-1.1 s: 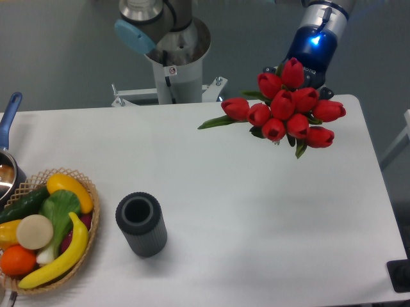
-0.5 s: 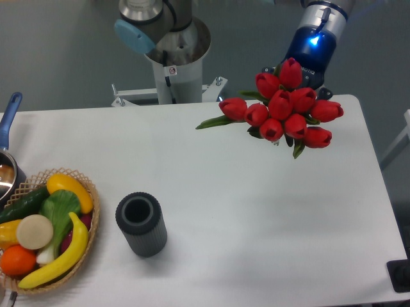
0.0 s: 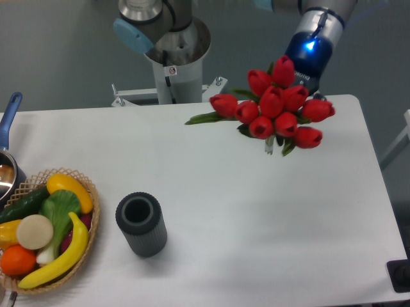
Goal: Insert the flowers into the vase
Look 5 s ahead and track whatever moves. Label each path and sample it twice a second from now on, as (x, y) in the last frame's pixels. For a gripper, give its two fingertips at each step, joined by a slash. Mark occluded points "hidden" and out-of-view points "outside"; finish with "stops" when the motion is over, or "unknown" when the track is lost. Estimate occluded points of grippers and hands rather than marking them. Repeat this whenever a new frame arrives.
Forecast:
red tulip bouquet: (271, 108) (215, 118) (157, 120) (119, 128) (109, 145) (112, 163) (118, 178) (121, 186) (123, 192) (123, 195) (119, 198)
gripper: (275, 132)/(269, 130) (236, 151)/(231, 148) (177, 156)/(173, 152) (133, 163)/(130, 160) (126, 178)/(123, 175) (126, 189)/(124, 185) (128, 196)/(126, 192) (131, 204)/(129, 200) (133, 208)/(131, 204) (135, 211)/(132, 206) (133, 214)/(127, 204)

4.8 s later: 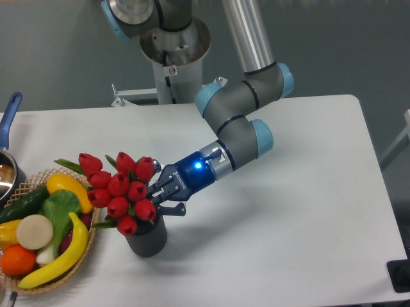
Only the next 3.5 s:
red tulip bouquet: (121, 196) (116, 203) (112, 210) stops
gripper: (132, 213)/(128, 206) (135, 216)/(126, 201) (136, 217)/(126, 198) (147, 221)/(126, 185) (172, 210)/(147, 178) (241, 183)/(208, 161) (293, 126)/(253, 116) (315, 88)/(276, 75)

